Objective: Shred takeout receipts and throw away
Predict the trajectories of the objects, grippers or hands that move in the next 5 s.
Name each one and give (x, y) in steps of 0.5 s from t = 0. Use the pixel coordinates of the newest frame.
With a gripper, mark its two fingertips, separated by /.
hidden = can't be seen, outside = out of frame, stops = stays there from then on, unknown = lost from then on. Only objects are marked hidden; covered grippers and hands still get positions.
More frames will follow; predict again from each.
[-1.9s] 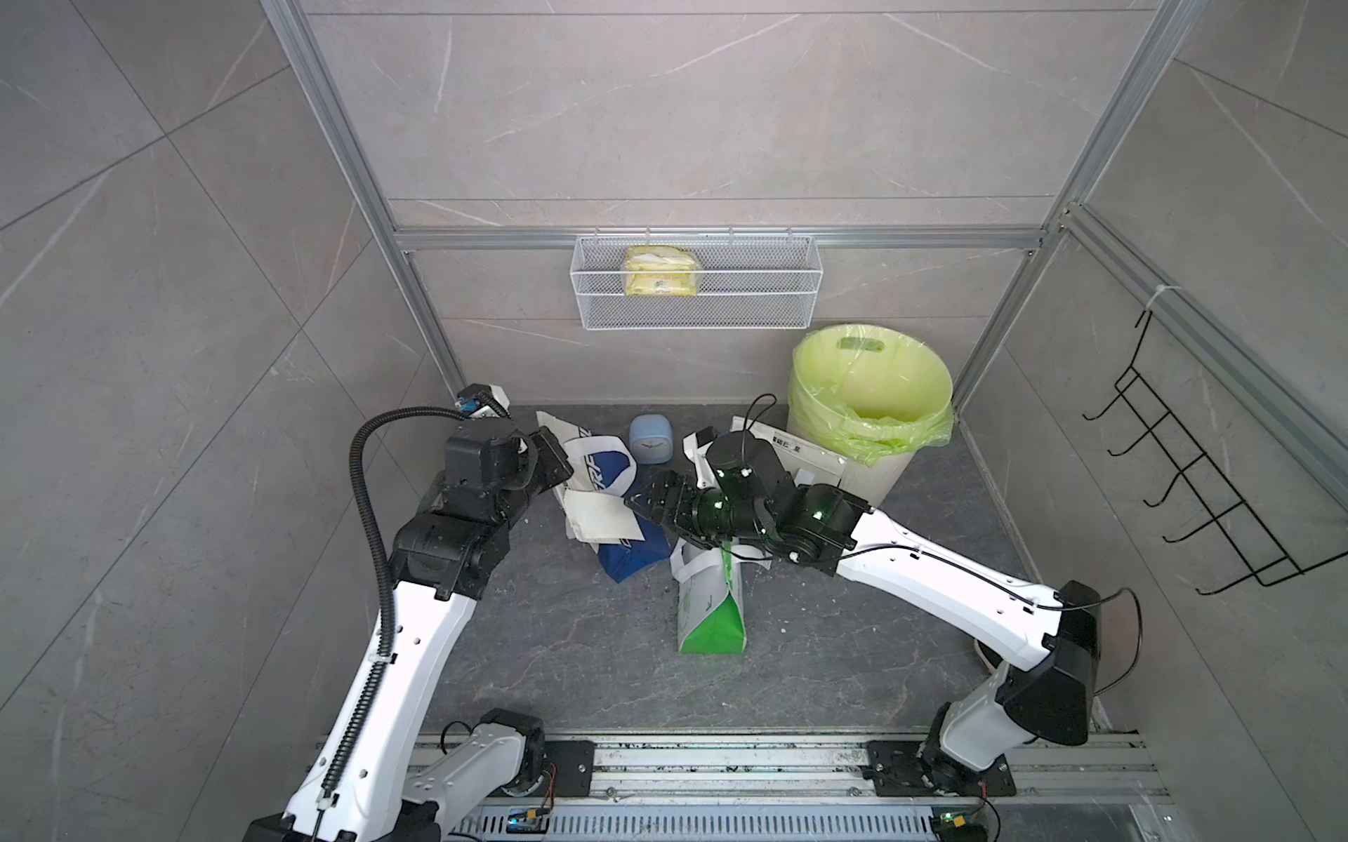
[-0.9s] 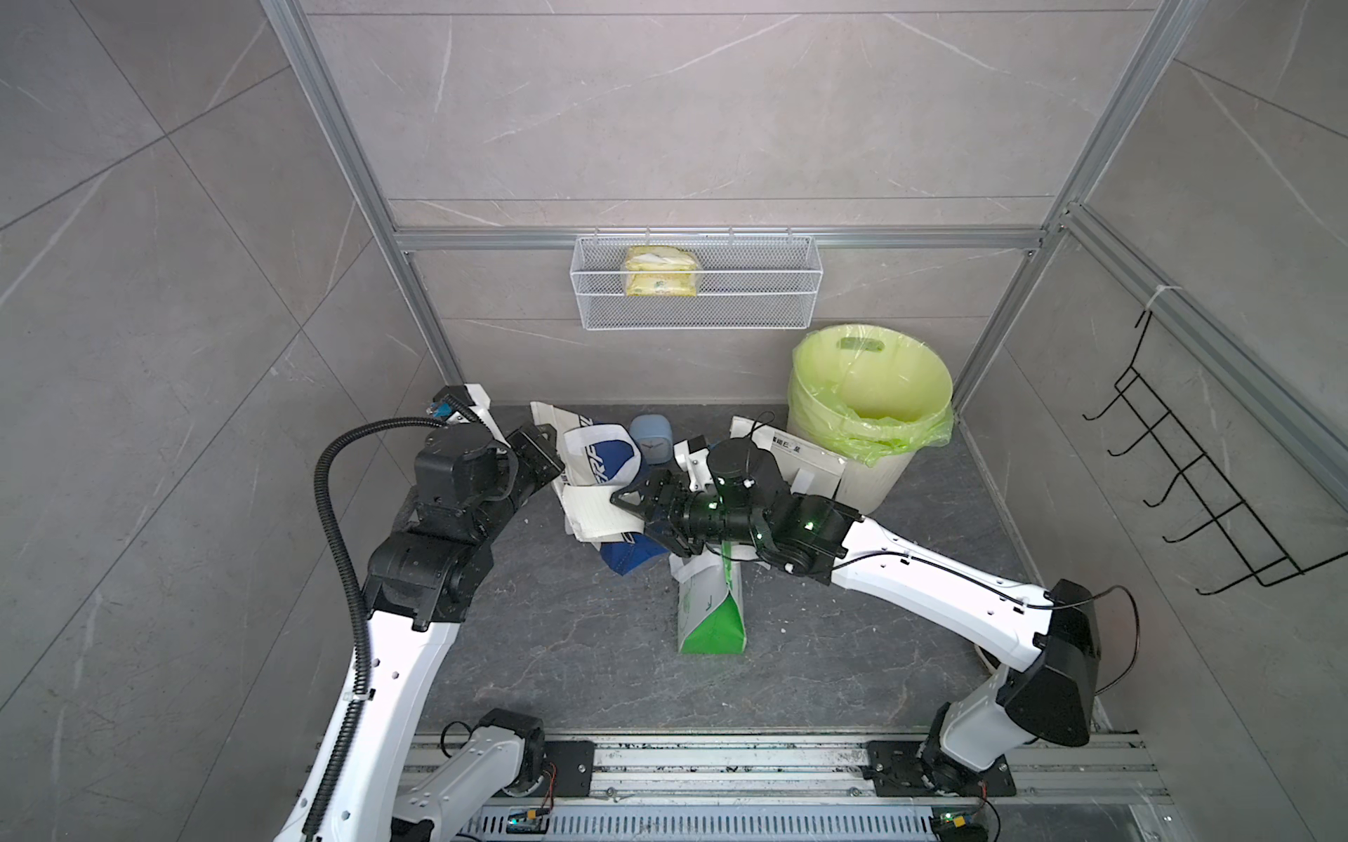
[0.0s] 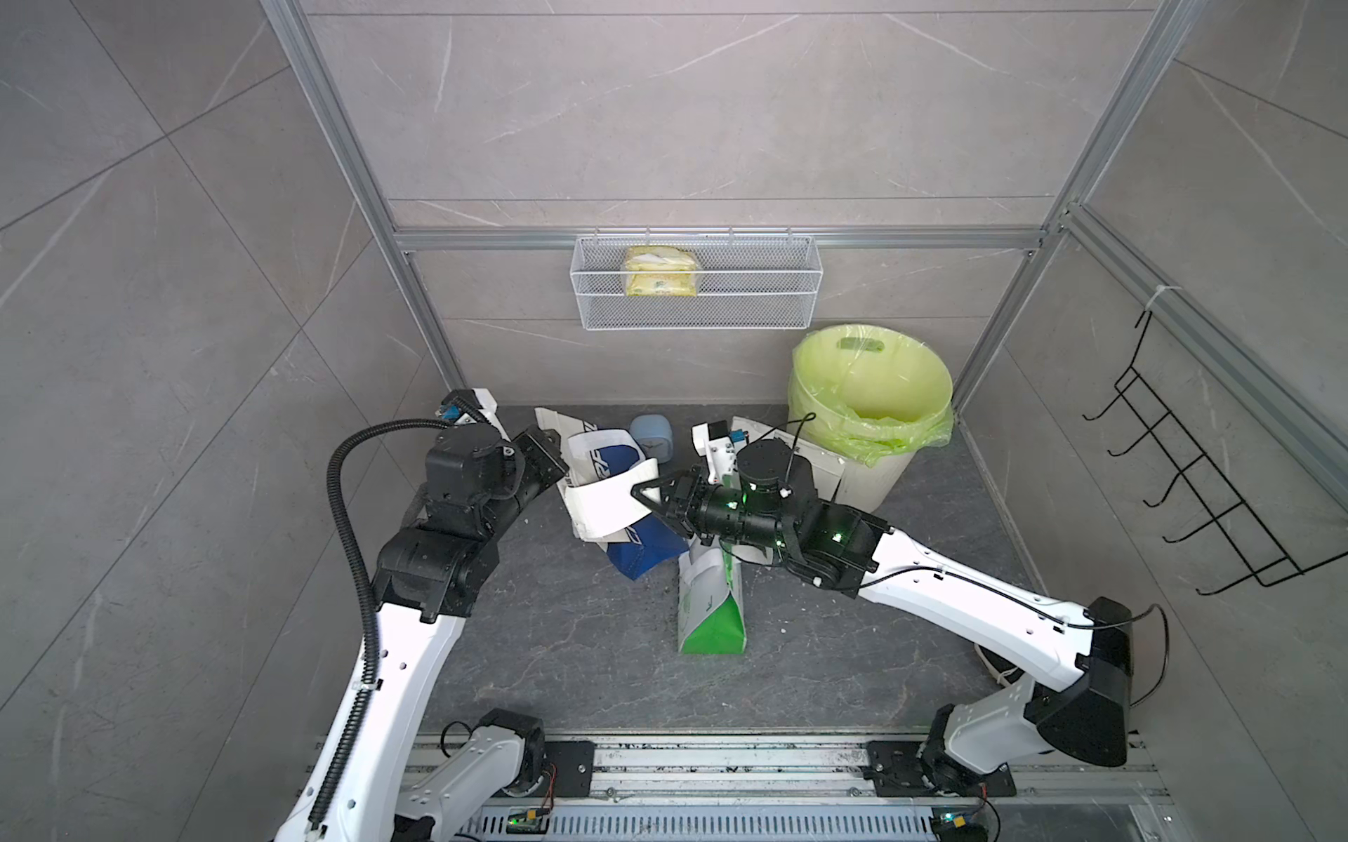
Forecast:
white paper receipt: (609, 501) (619, 503) (623, 505) (615, 505) (690, 474) (756, 456) (774, 466) (778, 469) (767, 465) (739, 488) (733, 499)
blue and white takeout bag: (619, 499) (626, 520) (640, 554) (630, 552) (632, 544) stops
robot's left gripper: (555, 436)/(556, 435) (569, 454)/(570, 453) (577, 476)/(578, 476) (580, 474)/(582, 474) (590, 447)/(621, 440) (650, 403)/(681, 420) (741, 435)/(759, 465) (765, 453)/(771, 467) (756, 460)/(756, 460) (728, 486)/(728, 487) (723, 497)/(724, 498)
robot's right gripper: (632, 490)/(637, 495) (633, 493)/(633, 494) (625, 503)/(626, 503) (624, 495)/(624, 495) (690, 469)/(690, 469) (767, 451)/(767, 451) (794, 471)/(794, 471) (802, 467)/(802, 467) (781, 473)/(831, 439) (774, 491)/(820, 426) (745, 495)/(753, 448)

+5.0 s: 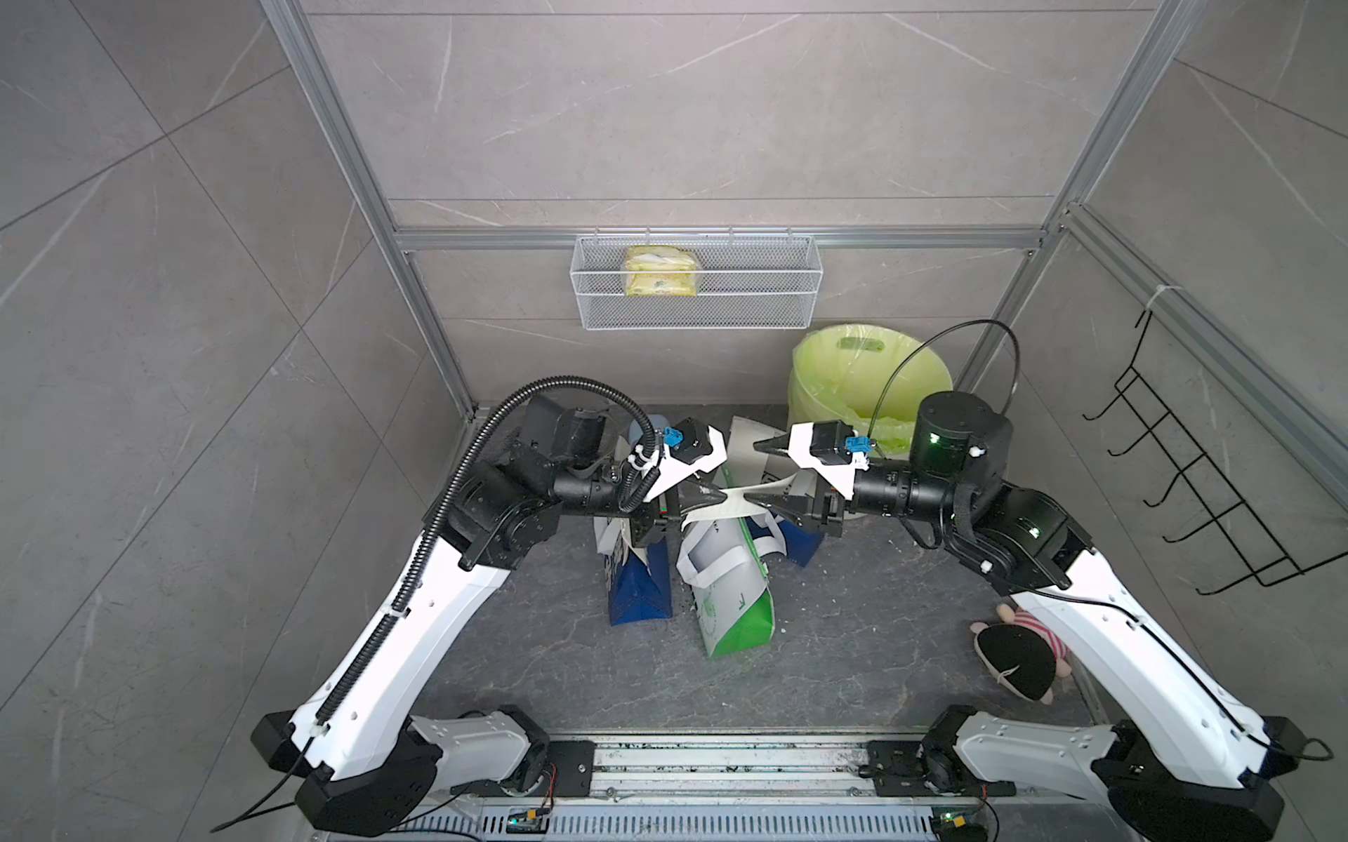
white paper receipt: (733, 499) (729, 496) (733, 491) (740, 488) (741, 488) (743, 490) (745, 492) (756, 489) (783, 500) (773, 483) (750, 441)
torn white receipt piece: hidden hidden hidden hidden hidden hidden hidden (722, 478) (707, 441) (712, 421) (707, 410)
robot's left gripper: (723, 497)/(724, 498) (721, 497)/(721, 497) (733, 471)/(739, 503) (748, 475)/(752, 492) (749, 479)/(752, 491) (749, 487)/(750, 488) (749, 478)/(750, 478) (754, 465)/(755, 465) (737, 422)/(737, 422) (717, 382)/(718, 382) (697, 377)/(698, 377)
robot's right gripper: (745, 495)/(753, 448) (743, 494)/(744, 489) (749, 490)/(749, 489) (756, 485)/(756, 484) (756, 485)/(756, 485) (755, 486)/(755, 485) (758, 486)/(758, 485) (766, 488)/(767, 487) (782, 499)/(782, 498) (793, 487)/(793, 487) (767, 417)/(768, 417)

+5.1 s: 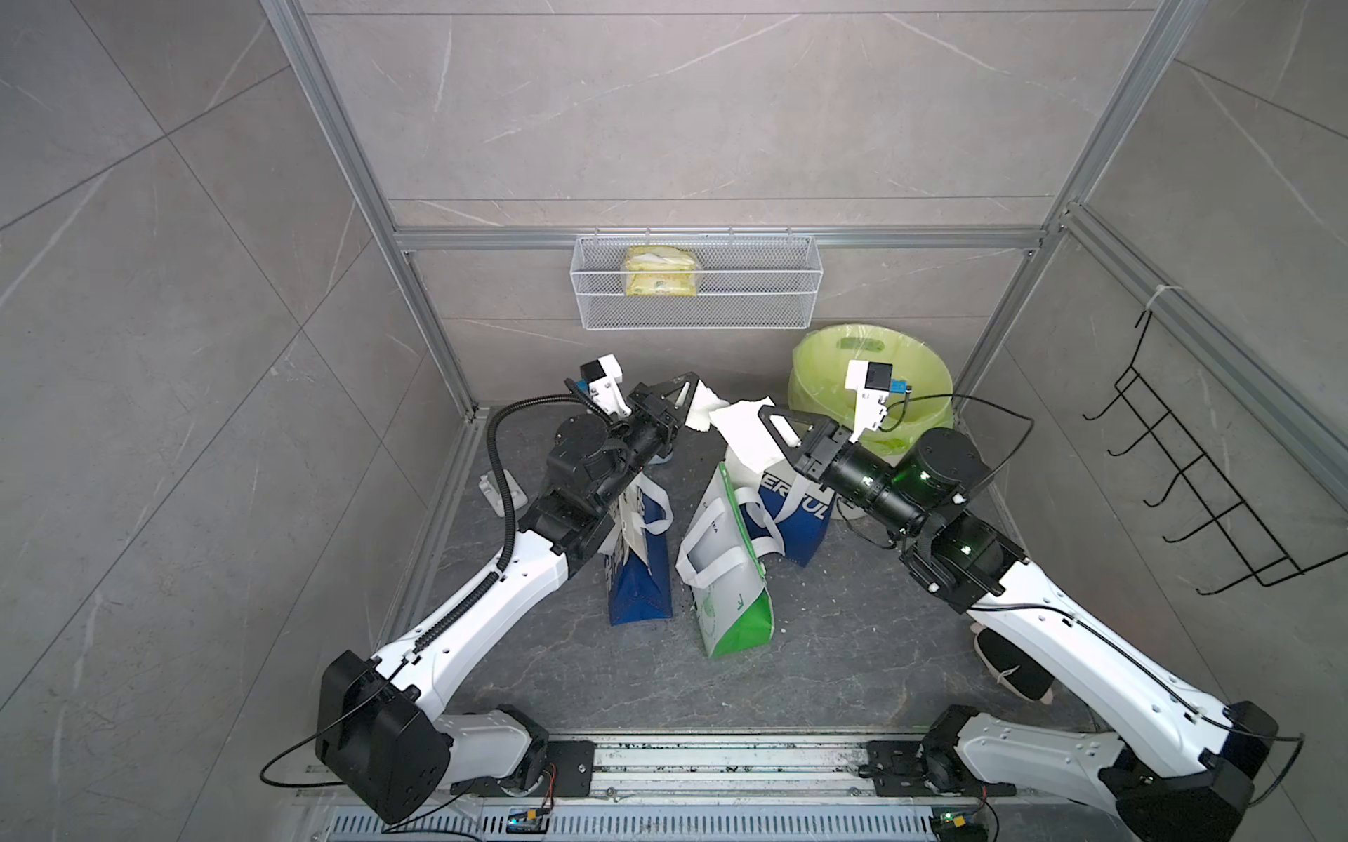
torn white receipt piece: (706, 408) (707, 408) (710, 408) (712, 410) (714, 410) (716, 411) (717, 413) (720, 414) (727, 416) stops
robot's left gripper: (696, 377)/(696, 377) (695, 376)/(695, 375) (699, 376)/(699, 374) (700, 378)/(700, 376) (702, 378)/(702, 376) (706, 380)/(706, 377) (708, 380)/(708, 379) (709, 380)/(709, 379) (720, 376)/(720, 376) (730, 376)/(730, 375) (739, 378)/(739, 378)
robot's right gripper: (760, 410)/(760, 410) (752, 399)/(752, 399) (741, 405)/(741, 405) (745, 405)/(745, 405) (740, 402)/(740, 403) (734, 399)/(734, 400) (728, 395)/(728, 396) (725, 391)/(727, 395) (753, 390)/(772, 399) (741, 411)/(748, 409) (738, 408)/(740, 407)

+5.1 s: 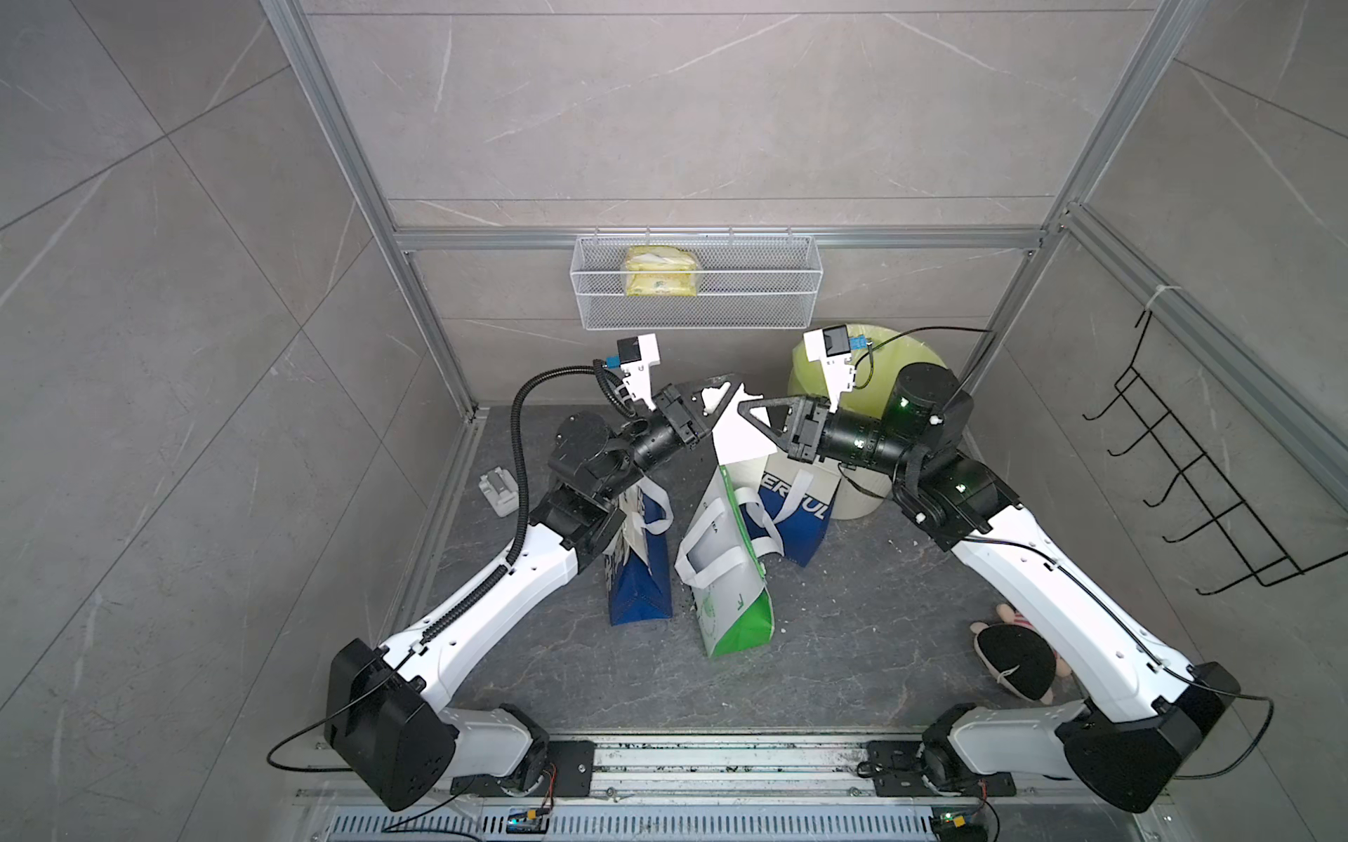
white paper receipt: (739, 423) (748, 435) (752, 451) (752, 457) (756, 457) (762, 458) (775, 468) (809, 491) (840, 419) hidden hidden
torn white receipt piece: (733, 417) (743, 431) (747, 449) (748, 455) (752, 455) (754, 454) (750, 443) (744, 407) (812, 399) hidden hidden
robot's left gripper: (741, 379)/(741, 378) (725, 385)/(753, 408) (726, 414)/(744, 456) (745, 436)/(758, 474) (762, 448)/(765, 460) (772, 456)/(773, 457) (772, 430)/(772, 431) (749, 389)/(749, 389) (839, 393)/(839, 393) (852, 362)/(853, 362) (849, 363)/(853, 362)
robot's right gripper: (739, 407)/(740, 407) (755, 422)/(756, 422) (767, 439)/(767, 438) (767, 452)/(767, 451) (765, 456)/(766, 455) (774, 462)/(774, 461) (785, 476)/(785, 475) (821, 484)/(821, 483) (842, 394)/(843, 393) (891, 350)/(891, 350) (892, 356)/(893, 356)

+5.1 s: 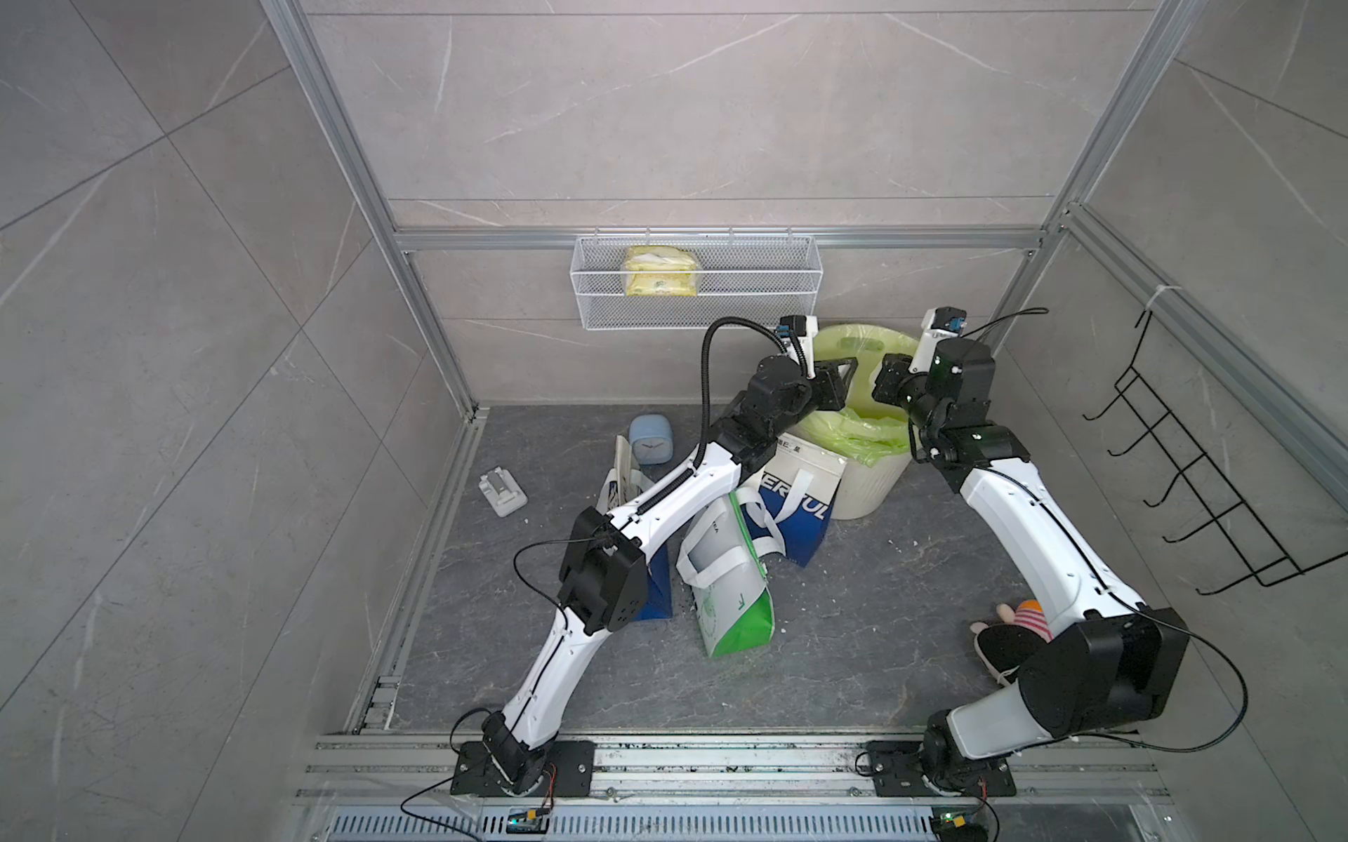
white paper receipt: (750, 448) (750, 448) (750, 448) (750, 448) (750, 448) (751, 448) (758, 439) (768, 416) (777, 384) stops
blue and white takeout bag: (790, 493) (790, 493) (790, 493) (790, 493) (790, 493) (790, 493) (788, 494) (792, 473) (794, 440) stops
robot's left gripper: (847, 361)/(857, 360) (845, 359)/(868, 359) (788, 364)/(819, 370) (725, 427)/(758, 433) (708, 443)/(742, 447) (707, 442)/(741, 446) (706, 446)/(740, 449) (704, 445)/(737, 443) (710, 418)/(735, 404) (738, 407)/(759, 391) (755, 382)/(768, 367)
robot's right gripper: (885, 356)/(895, 359) (876, 358)/(902, 364) (856, 373)/(878, 373) (783, 434)/(800, 423) (773, 440)/(790, 429) (775, 445)/(792, 434) (786, 446)/(787, 446) (805, 426)/(806, 426) (820, 397)/(821, 397) stops

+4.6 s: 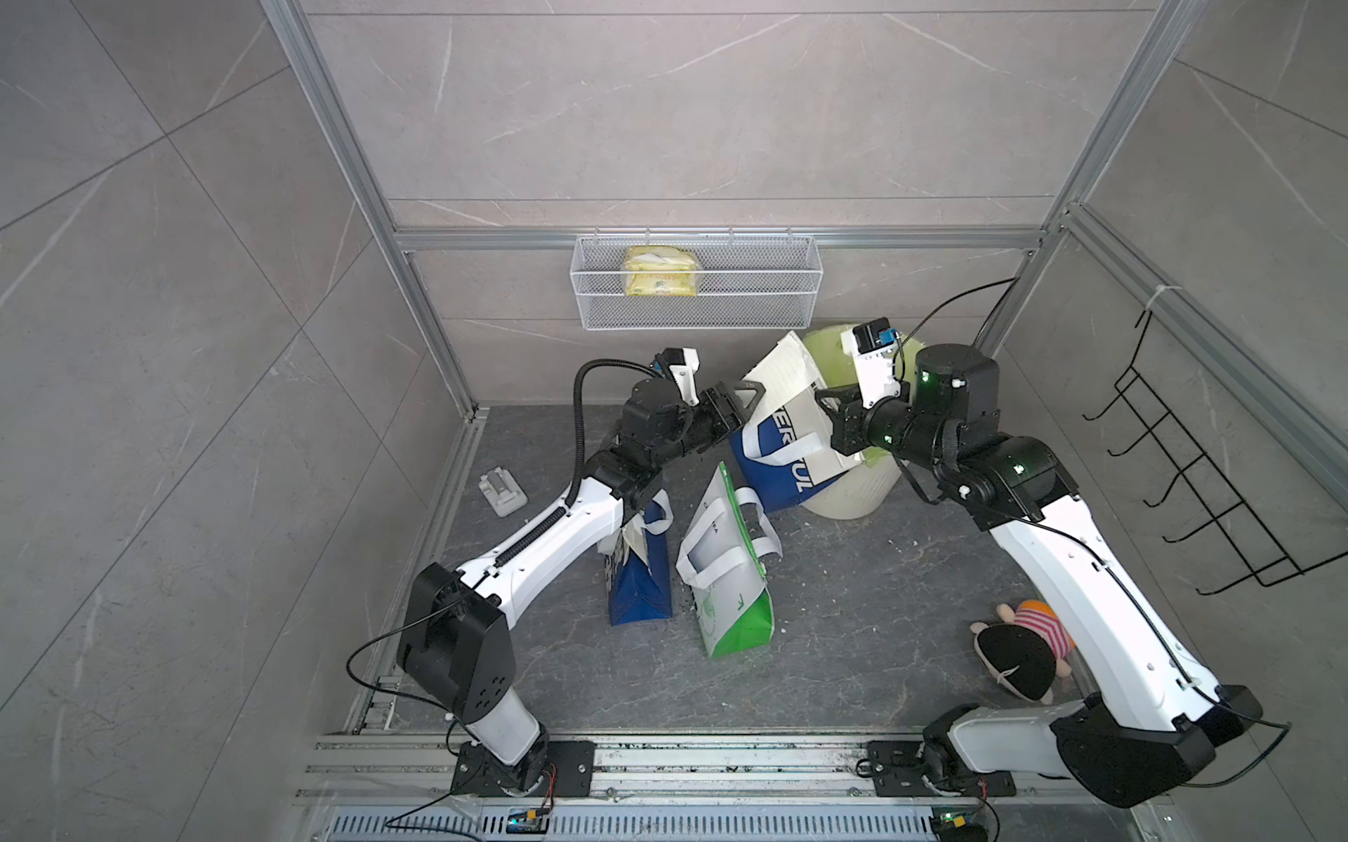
white paper receipt: (777, 377) (781, 379) (778, 382) (770, 379) (758, 393) (740, 416) (737, 456) (743, 482) stops
blue and white takeout bag: (794, 434) (796, 436) (796, 441) (792, 454) (790, 477) (788, 495) stops
robot's left gripper: (743, 405)/(763, 388) (755, 382)/(768, 367) (768, 388)/(770, 385) (767, 386)/(768, 386) (759, 385)/(759, 385) (743, 410)/(743, 410) (723, 456)/(723, 457) (736, 485)/(736, 485) (742, 485)/(742, 486) (746, 484)/(746, 484) (736, 462)/(745, 491)
robot's right gripper: (818, 394)/(819, 394) (820, 397)/(821, 396) (819, 398)/(819, 398) (813, 420)/(814, 420) (811, 429)/(812, 429) (790, 449)/(819, 439) (797, 477)/(814, 435) (775, 483)/(779, 442) (762, 477)/(761, 458) (759, 485)/(759, 473) (759, 472)/(759, 471)

